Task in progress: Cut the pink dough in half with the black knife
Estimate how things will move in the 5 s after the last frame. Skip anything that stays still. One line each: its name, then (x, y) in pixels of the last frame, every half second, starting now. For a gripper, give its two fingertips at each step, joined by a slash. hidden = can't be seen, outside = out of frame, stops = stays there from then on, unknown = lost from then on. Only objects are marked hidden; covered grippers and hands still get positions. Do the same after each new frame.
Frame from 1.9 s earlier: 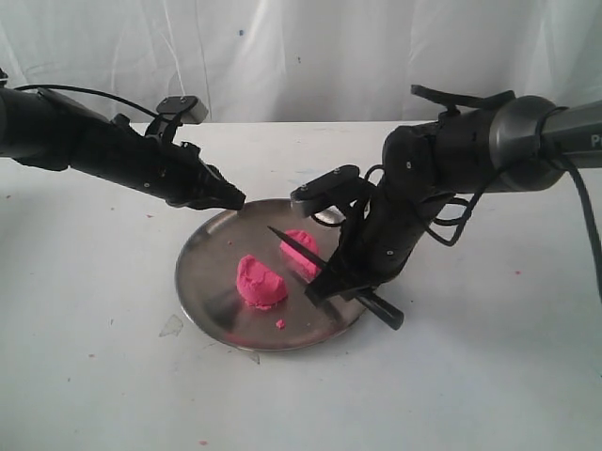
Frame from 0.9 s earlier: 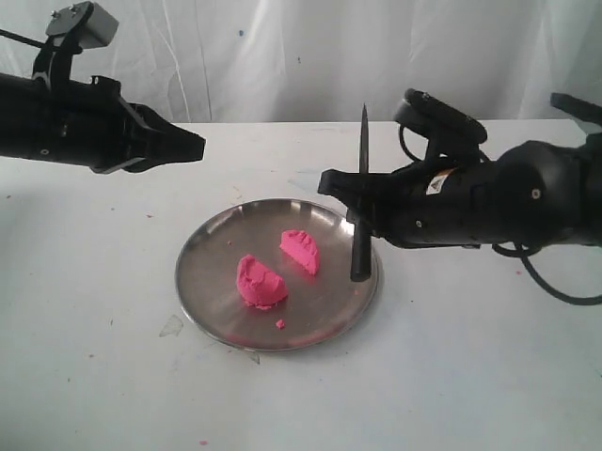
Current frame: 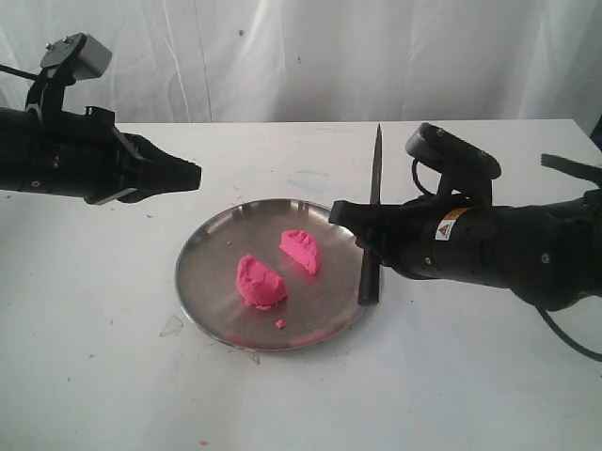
black knife: (373, 219) (372, 216) (364, 241) (370, 240) (375, 239) (381, 240) (364, 226) (349, 248) (342, 273) (340, 281) (339, 287)
robot's right gripper: (360, 239)/(373, 244) (358, 237)/(372, 241) (352, 261)/(366, 265) (351, 255)/(364, 260) (372, 262)/(385, 263) (384, 266)/(398, 267) (353, 240)/(366, 245) (320, 272)/(331, 279) (329, 281)/(338, 291) (325, 284)/(334, 294) (321, 288)/(338, 304)

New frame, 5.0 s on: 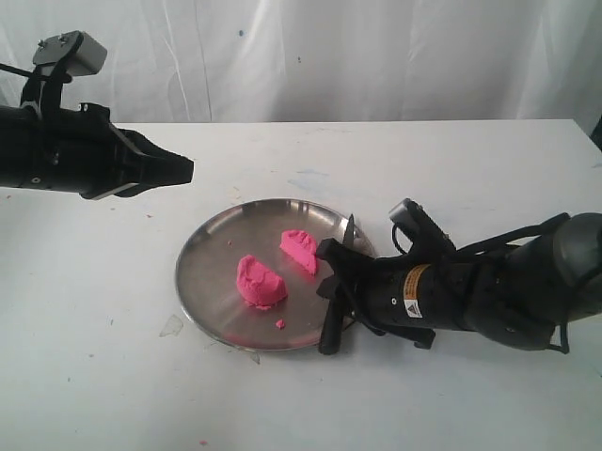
robot's right gripper: (321, 288)/(338, 304) (341, 250)/(369, 267) (415, 233)/(428, 235) (408, 259)/(408, 259) (396, 258)/(396, 258) (514, 298)/(514, 298) (582, 347)/(582, 347) (596, 382)/(596, 382) outside stops

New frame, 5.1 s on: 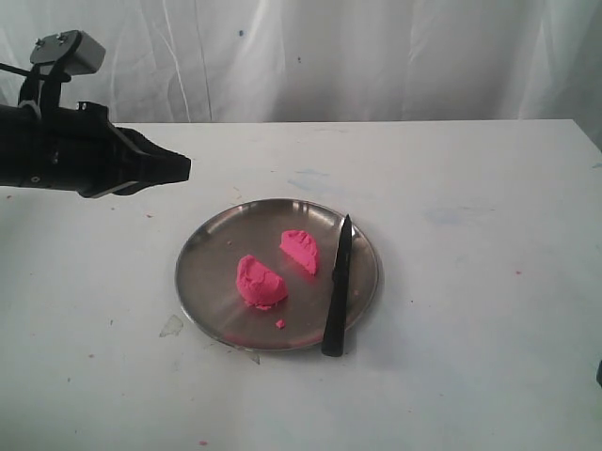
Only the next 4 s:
robot's left gripper: (188, 170)/(191, 170) (110, 132)/(113, 132) (7, 187)/(11, 187) outside outside outside stops

